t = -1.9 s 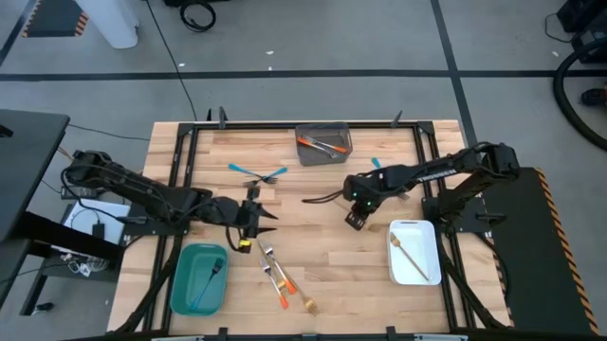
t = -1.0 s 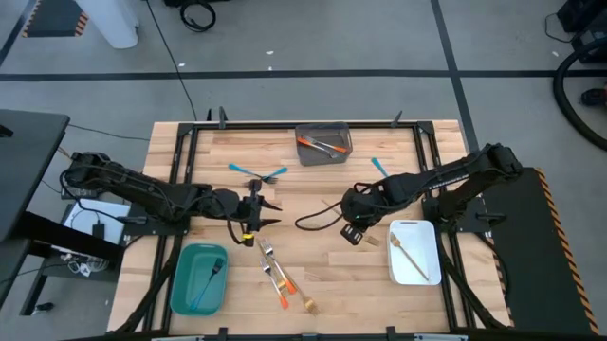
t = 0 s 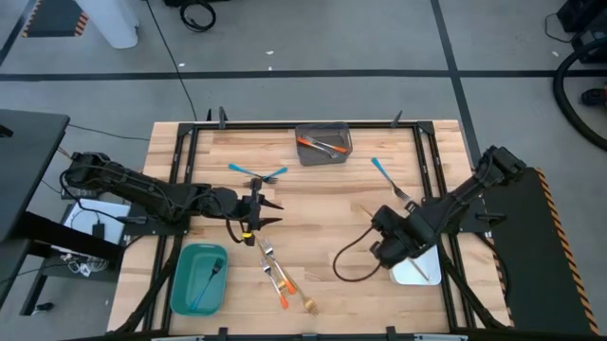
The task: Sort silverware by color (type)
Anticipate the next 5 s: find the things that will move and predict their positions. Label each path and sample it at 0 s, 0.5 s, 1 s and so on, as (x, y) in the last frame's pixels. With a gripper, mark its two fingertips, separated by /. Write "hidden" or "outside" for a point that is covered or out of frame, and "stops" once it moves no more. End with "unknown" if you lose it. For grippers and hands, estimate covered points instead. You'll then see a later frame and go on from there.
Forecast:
gold fork: (387, 227) (392, 235) (401, 242) (407, 246) (410, 249) (412, 252) (413, 253) (417, 255) (421, 260) (426, 263) (429, 264)
white tray: (414, 252) (414, 252) (413, 252) (413, 252) (413, 253) (415, 254) (415, 255) (418, 257) (421, 261) stops
gold fork: (409, 257) (409, 257) (409, 257) (409, 257) (409, 257) (410, 258) (411, 259) (414, 261) (418, 264) (420, 267) (421, 268)
robot's right gripper: (388, 230)/(389, 229) (397, 240)/(398, 239) (404, 245)/(405, 244) (411, 250)/(411, 250) (415, 255)/(415, 254) (417, 258)/(420, 256) (410, 250)/(416, 246) (412, 246)/(413, 246) (417, 253)/(419, 251) (417, 253)/(419, 251) (422, 258)/(423, 256)

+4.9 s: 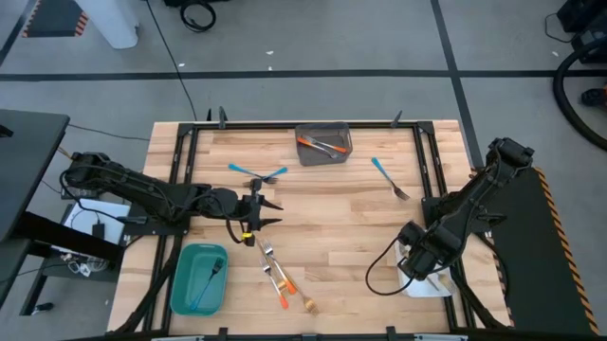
gold fork: (429, 264) (430, 265) (429, 264) (428, 264) (427, 264) (427, 264) (421, 264) (418, 266) stops
robot's left gripper: (283, 209)/(282, 219) (283, 210)/(282, 219) (283, 210)/(282, 219) (283, 210)/(282, 219) (283, 210)/(282, 219) (283, 210)/(282, 219) (283, 210)/(282, 219) (282, 210)/(281, 220) (282, 210)/(281, 220) (282, 211)/(281, 221) (278, 223)/(277, 232)
robot's right gripper: (420, 258)/(422, 256) (423, 259)/(425, 258) (420, 256)/(422, 255) (415, 256)/(420, 252) (413, 252)/(416, 249) (415, 252)/(418, 250) (408, 241)/(409, 240) (410, 243)/(412, 242) (410, 248)/(416, 243) (393, 231)/(399, 226) (362, 218)/(366, 212)

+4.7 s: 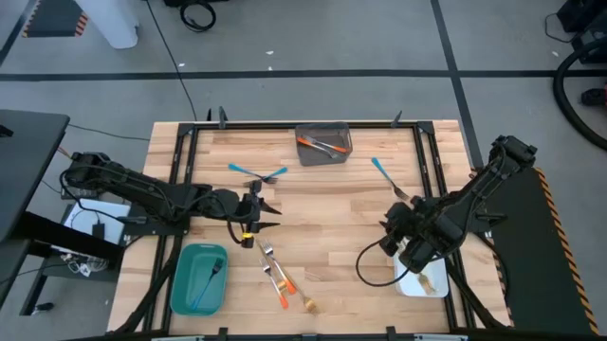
robot's left gripper: (281, 214)/(280, 224) (274, 235)/(273, 244) (270, 247)/(269, 256) (274, 252)/(274, 260) (280, 259)/(279, 268) (277, 263)/(275, 272) (265, 244)/(263, 252) (267, 226)/(266, 234) (261, 203)/(261, 210) (263, 183)/(263, 191) (258, 171)/(260, 178)
robot's right gripper: (380, 222)/(385, 215) (349, 213)/(353, 207) (339, 206)/(342, 200) (332, 213)/(336, 208) (325, 218)/(328, 213) stops

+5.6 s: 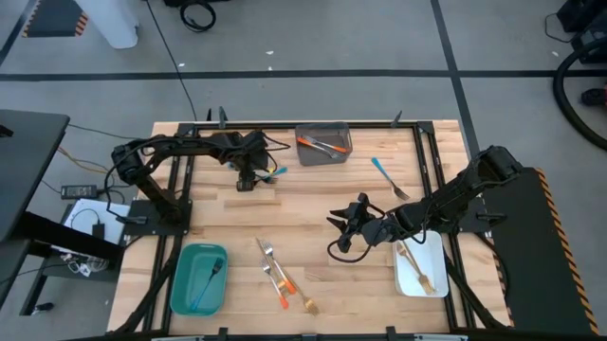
blue-handled fork: (253, 173) (252, 173) (251, 174) (239, 172) (230, 171) (218, 172) (214, 175) (212, 180) (216, 192) (218, 207) (223, 222)
blue-handled fork: (265, 177) (265, 177) (265, 174) (258, 170) (251, 170) (245, 170) (242, 172) hidden hidden (241, 177) (241, 177)
robot's left gripper: (254, 169)/(254, 176) (253, 169)/(252, 176) (249, 176)/(249, 176) (238, 172)/(238, 173) (228, 172)/(228, 173) (217, 173)/(217, 173) (212, 176)/(212, 177) (209, 180)/(209, 181) (215, 192)/(215, 193) (216, 208)/(216, 209) (225, 218)/(225, 219)

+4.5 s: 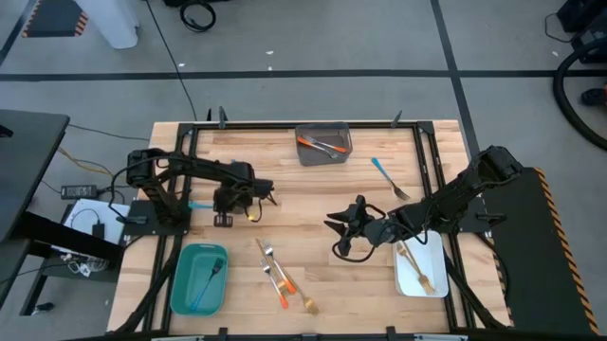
blue-handled fork: (218, 207) (223, 222) (228, 236) (230, 248) (229, 258) (221, 267) (210, 275) (205, 278) (199, 281) stops
robot's left gripper: (216, 208)/(216, 209) (225, 218)/(225, 219) (234, 234)/(234, 235) (232, 248)/(232, 249) (226, 260)/(226, 261) (220, 268)/(220, 269) (205, 279)/(205, 280) (197, 287)/(197, 288) stops
robot's right gripper: (325, 221)/(327, 216) (325, 223)/(327, 217) (326, 228)/(328, 222) (325, 228)/(328, 222) (324, 222)/(327, 216) (321, 215)/(324, 208) (319, 211)/(322, 204) stops

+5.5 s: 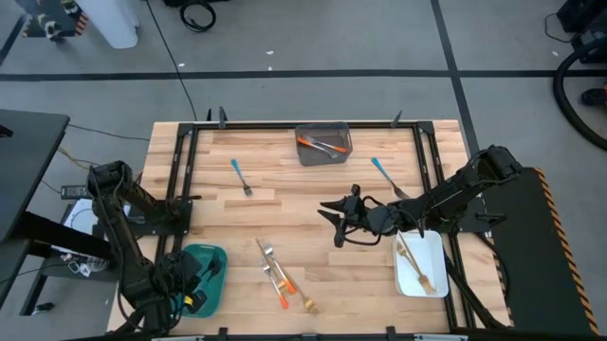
robot's left gripper: (198, 281)/(199, 282) (196, 280)/(200, 284) (196, 281)/(201, 287) (200, 275)/(205, 282) (212, 258)/(216, 266) (229, 237)/(230, 245) (235, 214)/(234, 222) (239, 197)/(237, 205) (240, 181)/(237, 189) (248, 173)/(244, 180) (245, 169)/(240, 175)
robot's right gripper: (318, 210)/(320, 204) (318, 210)/(320, 204) (318, 210)/(320, 204) (318, 210)/(320, 204) (318, 215)/(320, 209) (320, 225)/(322, 218) stops

